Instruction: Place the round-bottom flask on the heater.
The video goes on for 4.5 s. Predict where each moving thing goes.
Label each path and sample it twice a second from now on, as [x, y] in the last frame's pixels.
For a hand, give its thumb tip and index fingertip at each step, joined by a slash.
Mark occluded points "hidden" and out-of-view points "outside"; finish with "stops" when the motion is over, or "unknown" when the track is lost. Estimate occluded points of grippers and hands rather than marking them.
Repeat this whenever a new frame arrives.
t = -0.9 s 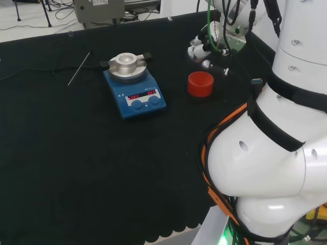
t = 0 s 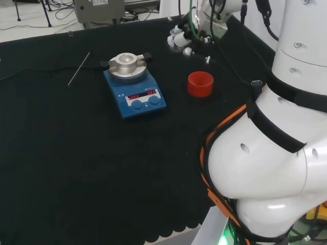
clear glass round-bottom flask: [175, 42] [155, 41] [135, 40] [126, 43] [125, 48] [125, 51] [125, 53] stops
five-fingered robot hand: [176, 42]/[171, 40] [157, 40]/[151, 39] [137, 37]/[131, 38] [129, 39]/[122, 40] [128, 44]/[121, 45] [129, 47]/[122, 48] [128, 48]/[121, 50] [129, 50]/[123, 52] [128, 48]/[122, 48] [127, 46]/[120, 47]

